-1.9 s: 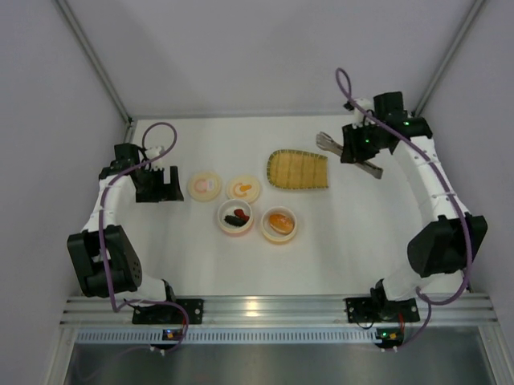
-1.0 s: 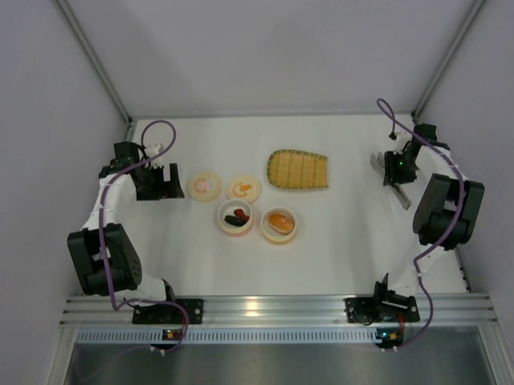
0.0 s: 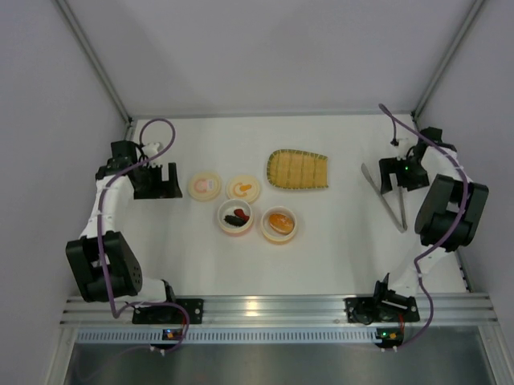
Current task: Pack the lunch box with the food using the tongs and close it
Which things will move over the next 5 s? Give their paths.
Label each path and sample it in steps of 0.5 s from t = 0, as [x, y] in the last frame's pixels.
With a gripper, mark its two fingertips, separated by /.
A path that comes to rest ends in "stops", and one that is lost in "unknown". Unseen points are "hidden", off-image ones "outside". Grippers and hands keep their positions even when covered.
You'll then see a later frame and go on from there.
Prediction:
cream lid with pink tab: [205, 185] [205, 185] [205, 185] [205, 185] [205, 185] [206, 184] [204, 188] [194, 187] [198, 180] [218, 198] [230, 209]
robot's left gripper: [157, 197]/[181, 195] [163, 183]/[183, 184] [182, 186]/[198, 179] [190, 188]/[203, 180] [193, 187]/[204, 180] [197, 185]/[198, 184] [197, 185]/[197, 185] [187, 181]/[187, 181] [189, 172]/[189, 172] [214, 192]/[214, 192] [226, 200]/[226, 200]
robot's right gripper: [382, 193]/[407, 190] [384, 149]/[413, 144] [364, 165]/[391, 161] [363, 166]/[390, 163] [363, 167]/[389, 163] [363, 167]/[389, 164] [357, 172]/[382, 168] [348, 176]/[372, 170] [347, 179]/[371, 173] stops

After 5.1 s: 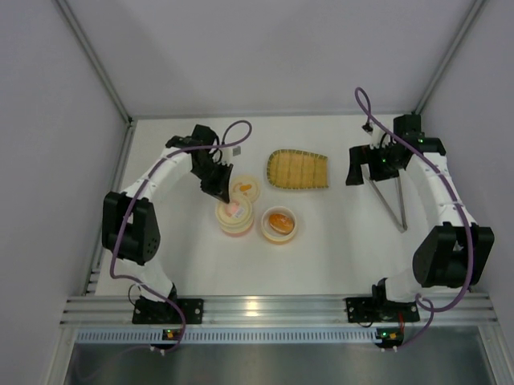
cream lid with pink tab: [233, 210] [236, 214] [238, 216] [238, 216] [238, 216] [239, 217] [238, 220] [236, 221] [234, 222] [220, 225] [204, 228]
round pink lunch container: [235, 217] [236, 218] [238, 220] [238, 220] [238, 220] [239, 220] [238, 223] [237, 224] [234, 225] [221, 228] [205, 232]
robot's left gripper: [229, 202]/[229, 202] [231, 205]/[231, 205] [226, 209]/[227, 209] [218, 205]/[227, 209] [223, 210]/[234, 214] [227, 214]/[236, 218] [231, 213]/[231, 213] [229, 214]/[229, 214] [228, 214]/[228, 214] [213, 216]/[213, 217] [188, 214]/[195, 223]

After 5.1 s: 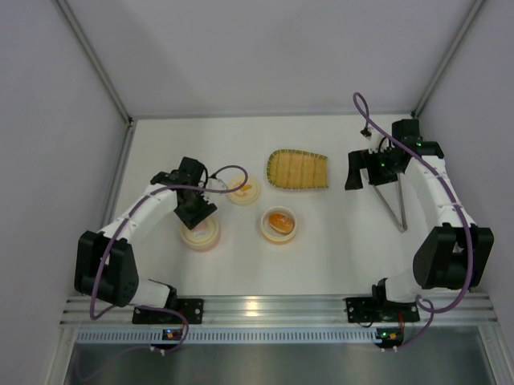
cream lid with orange tab: [243, 189] [243, 189] [243, 189] [242, 190] [240, 190] [239, 189] [242, 189] [242, 192] [236, 197] stops
robot's left gripper: [183, 214]/[194, 228] [202, 179]/[211, 186] [226, 191]/[234, 192] [230, 192]/[245, 190] [225, 189]/[242, 185] [226, 190]/[240, 188] [235, 190]/[235, 190] [232, 192]/[232, 192] [221, 194]/[224, 194] [218, 193]/[222, 193] [222, 195]/[226, 194]
robot's right gripper: [346, 188]/[369, 183] [344, 187]/[367, 183] [343, 186]/[366, 182] [343, 184]/[366, 180] [343, 184]/[366, 180] [343, 185]/[366, 180] [334, 188]/[356, 182] [311, 192]/[331, 182] [282, 180]/[298, 172] [249, 192]/[263, 189] [240, 194]/[252, 192]

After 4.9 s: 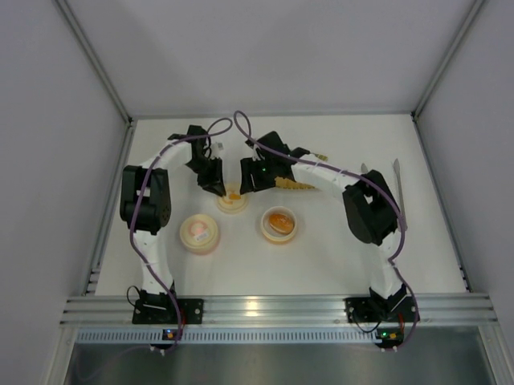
robot's left gripper: [222, 195]/[225, 194] [221, 198]/[224, 197] [222, 197]/[225, 196] [222, 197]/[224, 196] [224, 195]/[225, 195] [228, 195]/[231, 193] [217, 188]/[224, 186] [216, 188]/[223, 187] [227, 186]/[234, 185] [227, 189]/[235, 190] [222, 190]/[231, 192]
robot's right gripper: [241, 193]/[253, 190] [241, 200]/[252, 199] [240, 198]/[248, 198] [240, 197]/[247, 196] [241, 195]/[247, 195] [238, 196]/[245, 195] [232, 197]/[247, 196] [240, 197]/[256, 194] [266, 177]/[283, 174] [314, 150]/[333, 151] [314, 154]/[334, 154]

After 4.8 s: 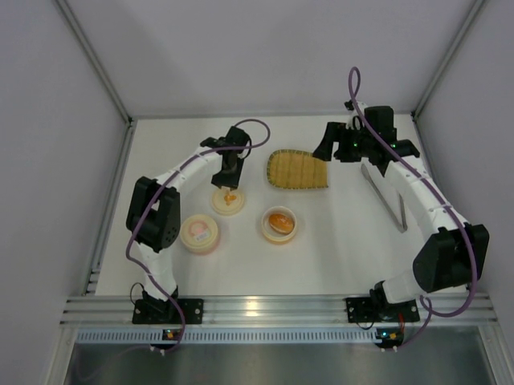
cream lid with orange tab: [228, 200] [227, 200] [230, 197] [269, 211] [275, 218] [278, 218] [280, 220] stops
robot's left gripper: [221, 187]/[231, 189] [224, 196]/[228, 197] [230, 192]/[230, 192] [268, 204]/[268, 205] [274, 215]/[275, 215] [279, 213]/[279, 213] [280, 215]/[281, 216] stops
robot's right gripper: [315, 154]/[334, 154] [316, 155]/[338, 156] [324, 153]/[347, 152] [363, 155]/[387, 159] [367, 160]/[390, 164] [366, 163]/[389, 167] [365, 163]/[388, 167] stops

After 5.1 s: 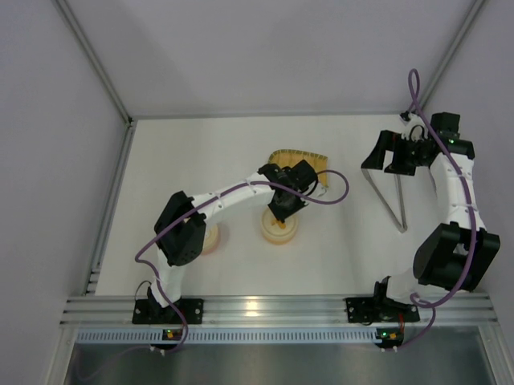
cream lid with orange tab: [279, 223] [274, 219] [274, 219] [273, 218] [271, 216] stops
robot's left gripper: [279, 218]/[280, 219] [275, 214]/[275, 214] [274, 214]/[276, 217] [273, 213]/[278, 219] [267, 204]/[282, 221] [266, 193]/[274, 200] [263, 199]/[265, 201] [267, 207]/[269, 209] [269, 211]/[271, 212] [270, 206]/[272, 207] [277, 212]/[278, 212]

